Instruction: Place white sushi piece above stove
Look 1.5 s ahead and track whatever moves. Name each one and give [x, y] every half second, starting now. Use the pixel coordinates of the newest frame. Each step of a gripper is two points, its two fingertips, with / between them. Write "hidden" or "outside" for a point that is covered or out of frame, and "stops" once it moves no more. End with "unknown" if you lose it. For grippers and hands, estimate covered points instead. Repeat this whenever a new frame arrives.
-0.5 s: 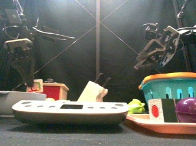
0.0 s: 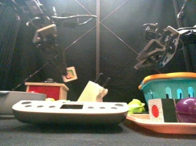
white sushi piece with colorful filling: [70, 74] [96, 91] hidden hidden
left gripper: [64, 76]/[66, 73] [92, 93]/[95, 91] [91, 98]/[96, 96] [90, 104]/[97, 102]

